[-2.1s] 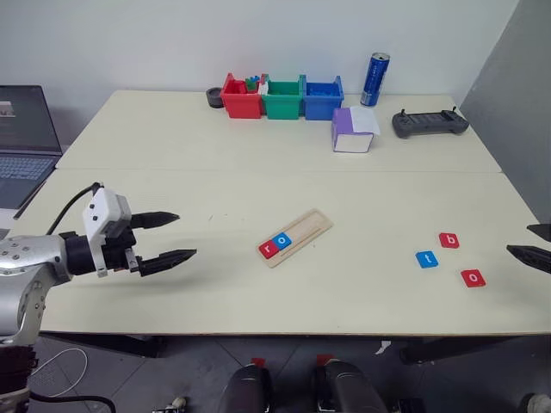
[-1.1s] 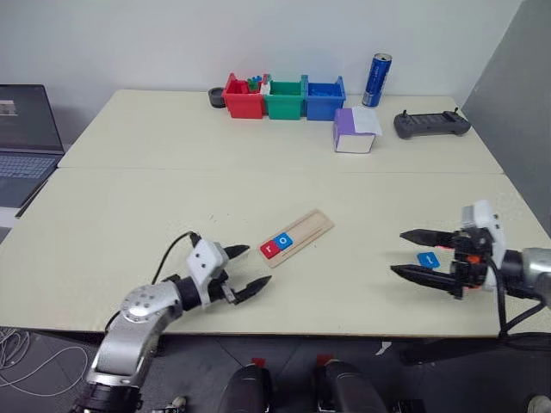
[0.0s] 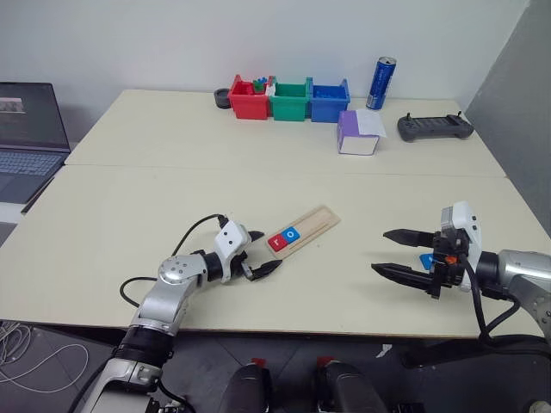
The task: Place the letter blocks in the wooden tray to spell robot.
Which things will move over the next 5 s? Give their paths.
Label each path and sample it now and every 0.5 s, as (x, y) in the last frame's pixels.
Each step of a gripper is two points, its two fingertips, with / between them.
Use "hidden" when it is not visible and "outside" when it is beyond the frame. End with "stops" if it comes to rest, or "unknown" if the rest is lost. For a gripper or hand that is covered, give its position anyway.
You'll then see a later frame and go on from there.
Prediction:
wooden tray: (302, 233) (303, 232) (306, 232) (315, 242) (336, 272) (343, 270) stops
red letter r block: (277, 243) (278, 240) (279, 238) (287, 243) (305, 267) (312, 265) stops
blue letter o block: (290, 235) (291, 234) (294, 232) (305, 239) (325, 267) (331, 266) stops
left gripper: (265, 234)/(283, 261) (271, 229)/(287, 256) (277, 226)/(291, 252) (287, 233)/(295, 260) (309, 255)/(308, 286) (315, 253)/(315, 285) (313, 251)/(317, 282) (307, 251)/(308, 287) (264, 227)/(265, 263) (246, 224)/(247, 261) (243, 230)/(243, 268)
right gripper: (383, 234)/(371, 266) (383, 233)/(371, 264) (383, 234)/(371, 264) (390, 245)/(376, 277) (396, 264)/(382, 298) (394, 268)/(379, 304) (396, 268)/(381, 304) (396, 268)/(382, 303) (435, 262)/(417, 294) (454, 257)/(435, 287) (455, 254)/(435, 282)

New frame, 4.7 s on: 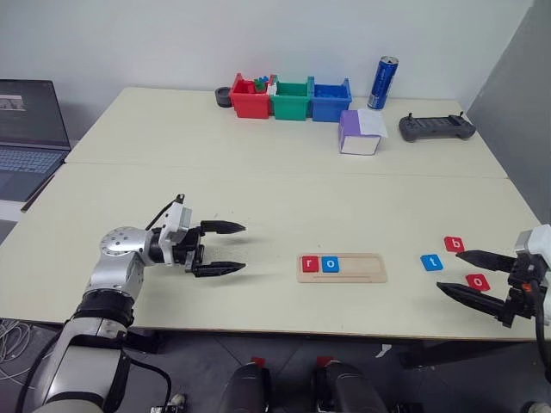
red letter b block: (454, 244) (454, 244) (454, 244) (454, 244) (454, 244) (451, 243) (448, 243) (416, 246) (396, 251) stops
left gripper: (246, 228)/(246, 265) (241, 232)/(240, 271) (240, 234)/(238, 273) (241, 232)/(238, 272) (242, 234)/(239, 273) (241, 236)/(238, 275) (239, 236)/(235, 276) (239, 235)/(236, 274) (241, 234)/(238, 273) (242, 236)/(238, 276) (242, 239)/(238, 280)
right gripper: (455, 255)/(436, 284) (454, 254)/(434, 281) (467, 257)/(444, 277) (499, 263)/(466, 272) (497, 252)/(460, 254) (474, 242)/(440, 239) (462, 242)/(438, 242) (427, 245)/(406, 246) (409, 250)/(383, 250) (407, 247)/(387, 257) (401, 241)/(397, 265)

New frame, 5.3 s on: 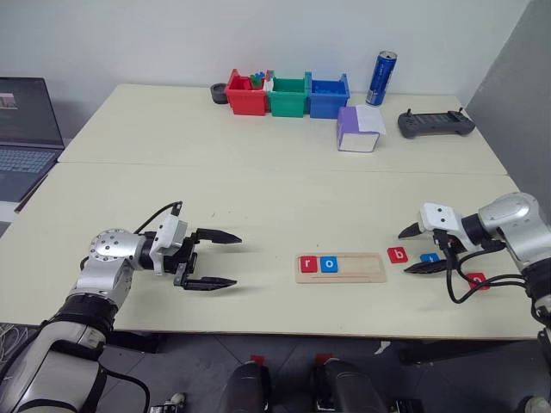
red letter b block: (397, 255) (382, 255) (364, 255) (354, 264) (350, 263) (347, 264) (343, 263) (339, 262) stops
right gripper: (398, 237)/(404, 270) (382, 241)/(387, 268) (363, 245)/(369, 265) (354, 254)/(359, 273) (350, 253)/(354, 272) (347, 254)/(351, 272) (342, 253)/(346, 272) (338, 252)/(341, 271) stops

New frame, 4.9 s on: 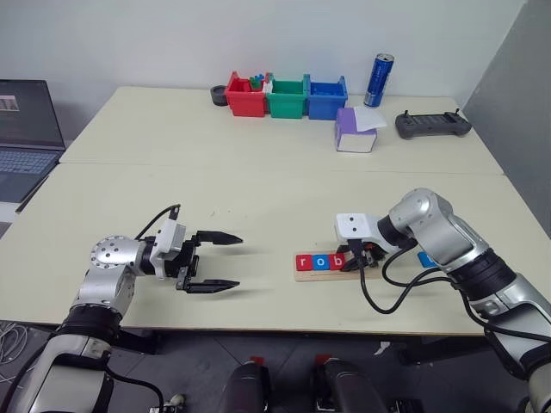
red letter o block: hidden hidden hidden hidden hidden (477, 281) (477, 281) (476, 280) (443, 255) (402, 225) (388, 235)
right gripper: (337, 252)/(340, 271) (336, 252)/(340, 271) (337, 250)/(342, 268) (337, 251)/(341, 270) (334, 233)/(343, 268) (450, 218)/(419, 226) (475, 249)/(442, 250) (499, 280)/(465, 274) (459, 255)/(432, 254) (415, 225)/(393, 226) (399, 236)/(380, 237)

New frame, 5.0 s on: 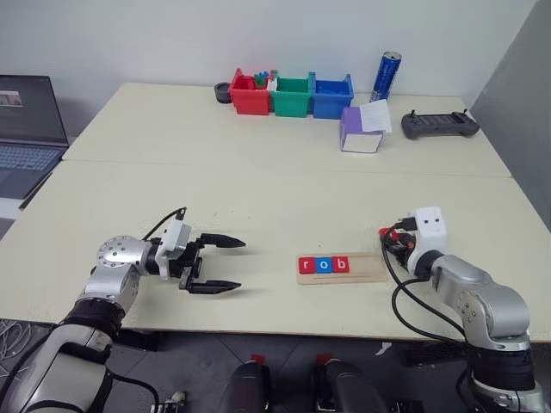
red letter o block: (388, 235) (397, 241) (397, 241) (397, 241) (395, 239) (387, 232) (375, 243) (363, 254) (355, 260) stops
right gripper: (399, 236)/(380, 237) (409, 242)/(387, 243) (430, 203)/(406, 229) (400, 217)/(404, 249) (396, 226)/(401, 254) (390, 225)/(393, 241) (378, 235)/(382, 252) (366, 244)/(370, 263) (357, 250)/(362, 269) stops

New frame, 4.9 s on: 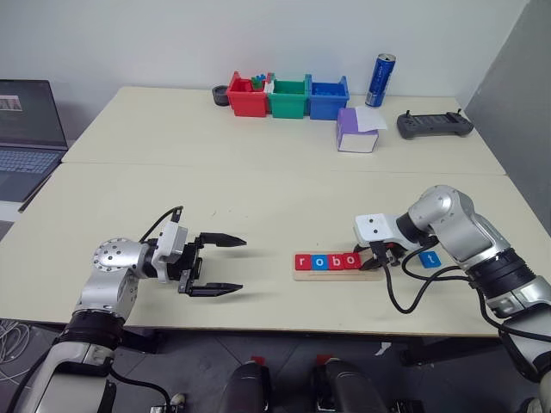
blue letter t block: (430, 260) (430, 260) (430, 260) (430, 260) (428, 259) (408, 257) (406, 260) stops
right gripper: (354, 251)/(359, 269) (352, 251)/(360, 274) (376, 224)/(372, 250) (431, 234)/(409, 247) (450, 255)/(418, 260) (421, 257)/(398, 258) (420, 258)/(392, 259) (422, 244)/(409, 269) (417, 242)/(418, 274) (410, 246)/(413, 276) (406, 251)/(408, 274)

